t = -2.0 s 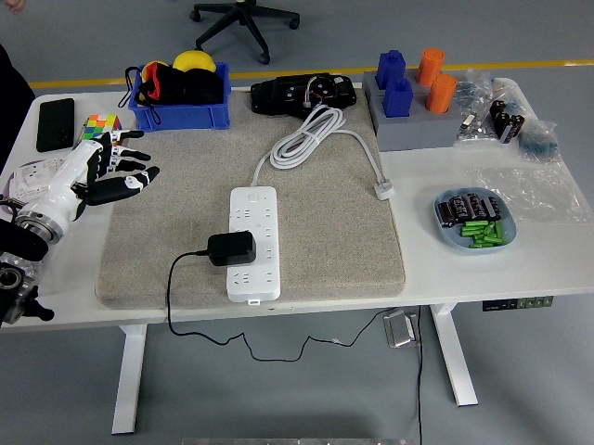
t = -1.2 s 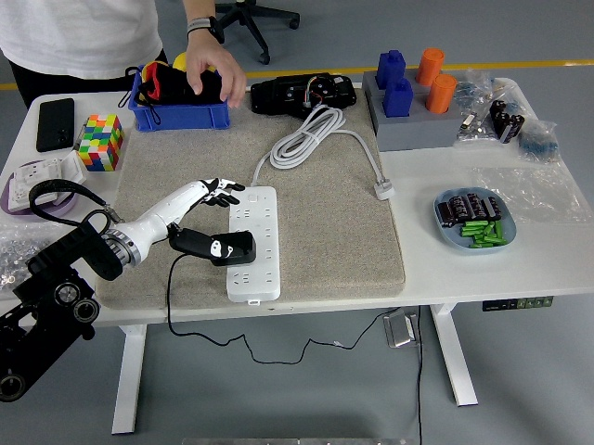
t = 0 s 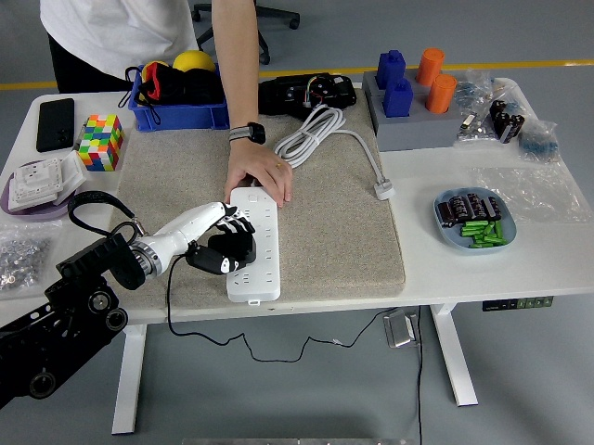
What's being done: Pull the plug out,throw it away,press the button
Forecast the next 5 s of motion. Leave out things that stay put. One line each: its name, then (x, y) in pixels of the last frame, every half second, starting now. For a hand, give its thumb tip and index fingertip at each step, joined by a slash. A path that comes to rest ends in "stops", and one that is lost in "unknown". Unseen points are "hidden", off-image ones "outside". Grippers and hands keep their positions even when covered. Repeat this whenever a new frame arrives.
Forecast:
black power adapter plug: (231, 248) (227, 237) (211, 213) (188, 216) (182, 226) stops
white and black robot hand: (244, 264)/(253, 231) (240, 252)/(247, 219) (226, 226)/(228, 193) (199, 226)/(202, 195) (197, 234)/(197, 196) (206, 229)/(205, 174) (242, 198)/(246, 147) (251, 216)/(262, 182) (246, 211)/(259, 192) (238, 195)/(253, 191) (236, 198)/(251, 196)
human hand with wristwatch on the right: (227, 203)/(280, 206) (227, 202)/(280, 206) (227, 201)/(280, 206) (241, 188)/(282, 201) (247, 185)/(281, 200) stops
human hand on the left: outside outside (15, 1)/(7, 4) (25, 3)/(17, 7) (24, 11)/(17, 17) (25, 18)/(17, 23) (27, 22)/(19, 28) (28, 23)/(20, 28) stops

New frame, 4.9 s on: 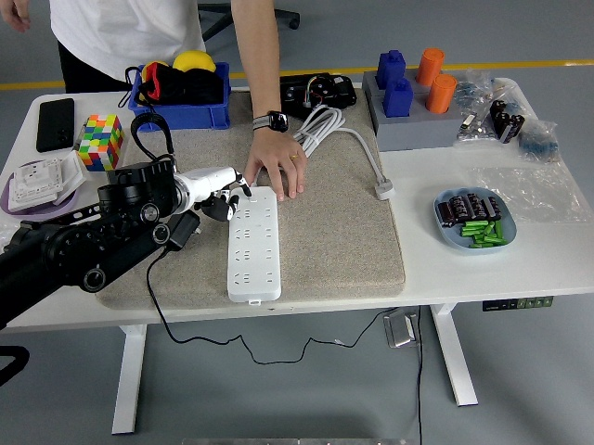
white and black robot hand: (236, 197)/(251, 196) (237, 198)/(251, 197) (241, 201)/(254, 198) (241, 196)/(255, 192) (223, 157)/(239, 151) (170, 152)/(171, 114) (127, 147)/(106, 99) (108, 139)/(75, 92) (101, 134)/(66, 86) stops
human hand with wristwatch on the right: (247, 185)/(280, 200) (247, 185)/(281, 201) (249, 186)/(282, 201) (248, 186)/(281, 200) (246, 182)/(281, 199) (204, 67)/(222, 74) outside outside outside outside outside

